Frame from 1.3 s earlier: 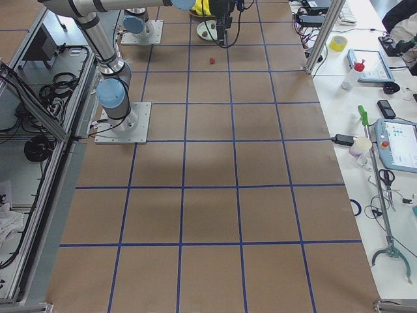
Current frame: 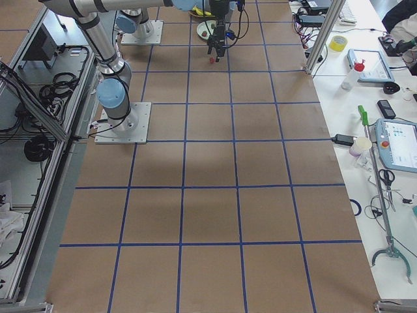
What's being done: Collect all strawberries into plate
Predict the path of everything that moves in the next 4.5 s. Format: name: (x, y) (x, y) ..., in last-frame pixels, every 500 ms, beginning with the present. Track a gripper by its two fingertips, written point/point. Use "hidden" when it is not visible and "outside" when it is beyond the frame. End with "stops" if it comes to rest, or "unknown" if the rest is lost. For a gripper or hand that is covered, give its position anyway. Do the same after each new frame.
robot's left gripper: (209, 56)/(217, 63) (209, 60)/(215, 66) (214, 59)/(216, 62) (224, 38)/(227, 41) (221, 25)/(222, 28) (215, 26)/(217, 29) (219, 17)/(222, 25) outside/(229, 2) outside outside

